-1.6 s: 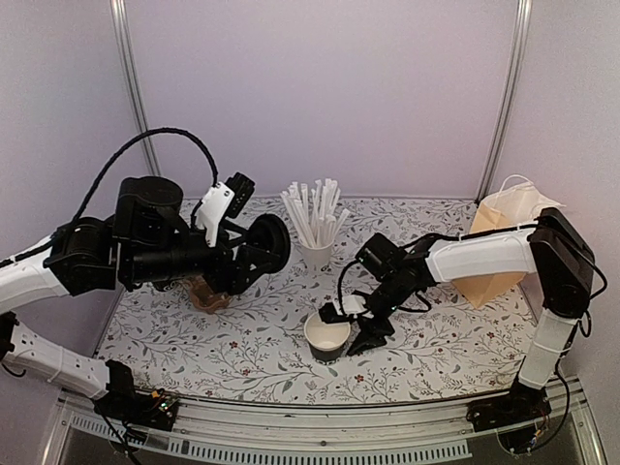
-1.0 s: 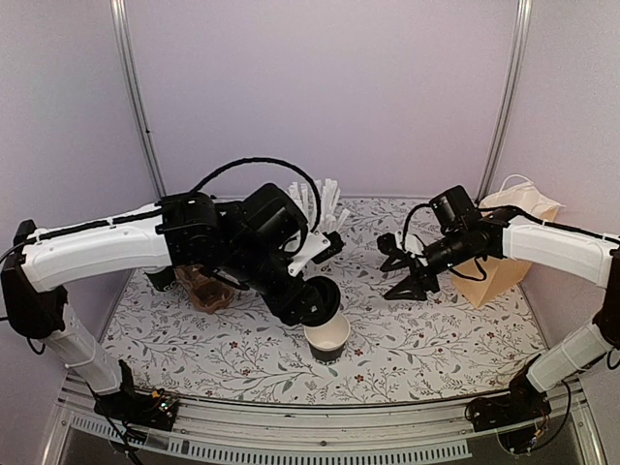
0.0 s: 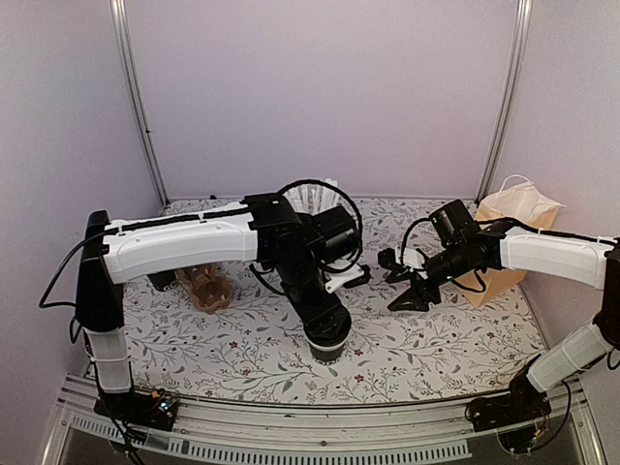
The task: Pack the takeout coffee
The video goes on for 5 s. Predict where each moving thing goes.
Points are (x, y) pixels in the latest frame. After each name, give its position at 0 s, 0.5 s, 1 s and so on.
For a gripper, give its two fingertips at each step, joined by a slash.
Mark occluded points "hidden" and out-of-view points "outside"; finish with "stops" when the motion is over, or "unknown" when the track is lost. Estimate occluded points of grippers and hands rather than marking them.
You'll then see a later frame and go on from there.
robot's left gripper: (315, 311)/(332, 335) (315, 313)/(332, 337) (316, 307)/(337, 337) (304, 289)/(331, 324) (272, 287)/(298, 294) (292, 298)/(313, 295) (300, 310)/(320, 310) (303, 316)/(321, 315) (309, 319)/(322, 318) (312, 322)/(322, 320) (313, 317)/(322, 317)
robot's right gripper: (391, 307)/(389, 281) (391, 307)/(389, 281) (391, 307)/(389, 281) (390, 304)/(389, 279) (370, 266)/(370, 255) (358, 306)/(359, 306) (350, 315)/(350, 315) (348, 317)/(348, 317) stops

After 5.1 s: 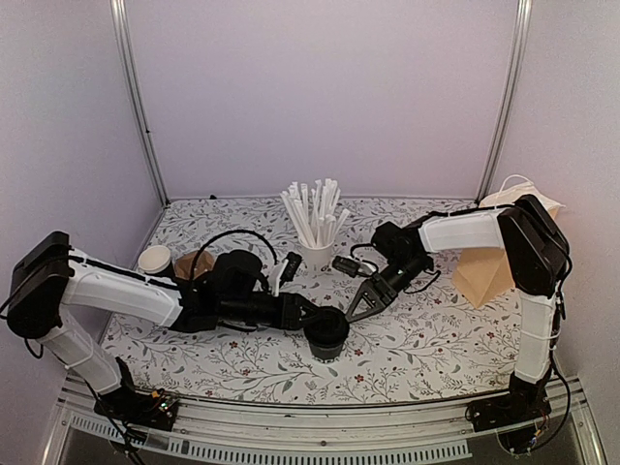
robot's left gripper: (312, 314)/(322, 315) (304, 311)/(318, 314) (306, 312)/(323, 317) (285, 315)/(300, 316) (290, 326)/(300, 325) (294, 330)/(302, 327) (295, 330)/(302, 327) (298, 333)/(304, 330) (302, 329)/(308, 327) (302, 302)/(312, 302) (298, 301)/(312, 301)
robot's right gripper: (348, 320)/(348, 321) (349, 320)/(348, 321) (349, 321)/(348, 322) (348, 323)/(348, 324) (346, 319)/(346, 320) (345, 319)/(345, 320) (345, 320)/(345, 321) (345, 325)/(345, 326) (348, 327)/(349, 329) (347, 333)/(348, 333) (349, 335)/(349, 335)

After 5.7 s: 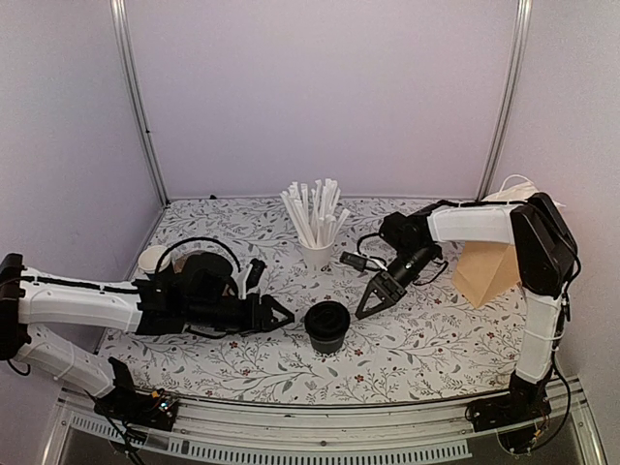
robot's left gripper: (278, 322)/(294, 319) (290, 338)/(302, 331) (301, 340)/(313, 333) (303, 337)/(314, 330) (302, 338)/(309, 332) (308, 342)/(313, 337) (310, 342)/(315, 338) (298, 320)/(306, 318) (296, 314)/(306, 312) (297, 308)/(309, 306) (299, 315)/(309, 313)
robot's right gripper: (358, 317)/(358, 316) (349, 296)/(349, 295) (347, 304)/(347, 304) (347, 309)/(347, 309) (346, 314)/(346, 315) (347, 317)/(348, 319) (347, 315)/(348, 316) (350, 328)/(350, 328) (348, 342)/(348, 341) (356, 335)/(356, 334) (351, 325)/(352, 323)

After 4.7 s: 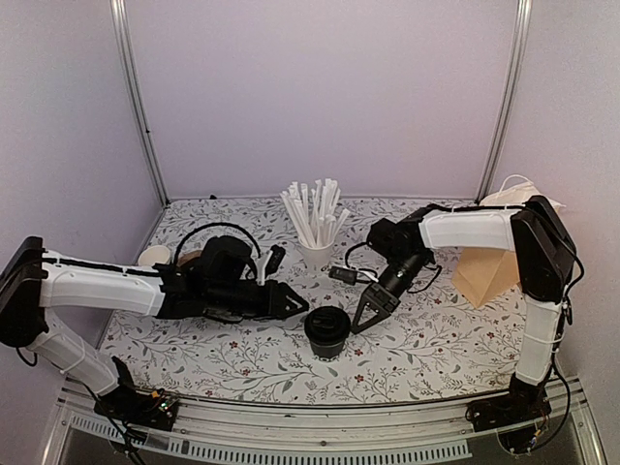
robot's left gripper: (297, 309)/(308, 307) (300, 317)/(310, 315) (305, 315)/(311, 314) (315, 306)/(319, 305) (304, 310)/(312, 310) (291, 307)/(307, 306) (287, 343)/(302, 339) (300, 338)/(312, 334) (296, 326)/(309, 322) stops
robot's right gripper: (354, 331)/(355, 330) (350, 324)/(351, 322) (349, 326)/(351, 326) (350, 329)/(352, 329) (350, 325)/(350, 325) (352, 324)/(353, 323) (345, 297)/(345, 294) (341, 303)/(340, 302) (353, 314)/(352, 314) stops

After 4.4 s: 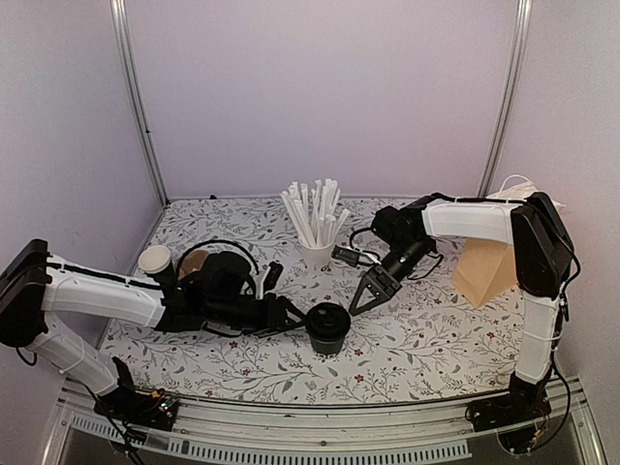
black paper coffee cup: (327, 333) (328, 334) (329, 335) (330, 333) (330, 332) (330, 330) (326, 331) (324, 326) (317, 316) (316, 309) (314, 306)
black plastic lid: (327, 320) (328, 321) (329, 321) (330, 319) (331, 317) (331, 316) (326, 317) (327, 311) (333, 300) (328, 295) (329, 296)
robot's left gripper: (295, 324)/(307, 320) (297, 323)/(308, 319) (299, 322)/(308, 319) (306, 321)/(306, 321) (313, 315)/(313, 315) (309, 311)/(316, 309) (301, 317)/(307, 316) (287, 327)/(296, 326) (273, 323)/(284, 320) (294, 294)/(317, 302) (291, 301)/(316, 315)
robot's right gripper: (352, 313)/(352, 313) (351, 314)/(352, 312) (351, 317)/(352, 316) (351, 323)/(353, 323) (353, 326)/(356, 328) (352, 326)/(356, 327) (351, 316)/(355, 314) (348, 305)/(352, 302) (351, 307)/(355, 302) (358, 304)/(362, 297) (391, 252)/(395, 243)

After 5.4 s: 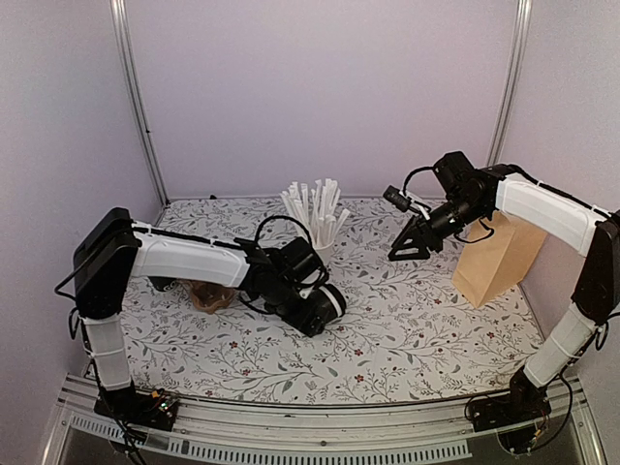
black paper coffee cup: (319, 308) (328, 309) (338, 304) (344, 299) (346, 300) (351, 302) (364, 293) (379, 268) (387, 245) stops
black plastic lid: (333, 299) (344, 296) (354, 286) (359, 279) (360, 281) (364, 283) (371, 276) (383, 254) (389, 233) stops
robot's left gripper: (292, 314)/(321, 330) (305, 320)/(326, 335) (322, 308)/(337, 326) (331, 305)/(342, 324) (331, 307)/(342, 327) (323, 301)/(342, 329) (283, 293)/(309, 318) (254, 281)/(288, 297) (250, 286)/(283, 302) (251, 288)/(283, 304) (256, 288)/(288, 305)
robot's right gripper: (391, 257)/(394, 248) (390, 259)/(392, 250) (389, 269)/(382, 255) (371, 280)/(362, 260) (367, 286)/(358, 270) (366, 290)/(360, 274) (372, 285)/(374, 265) (381, 267)/(387, 246) (385, 240)/(393, 221) (386, 237)/(396, 217) (386, 227)/(397, 206)

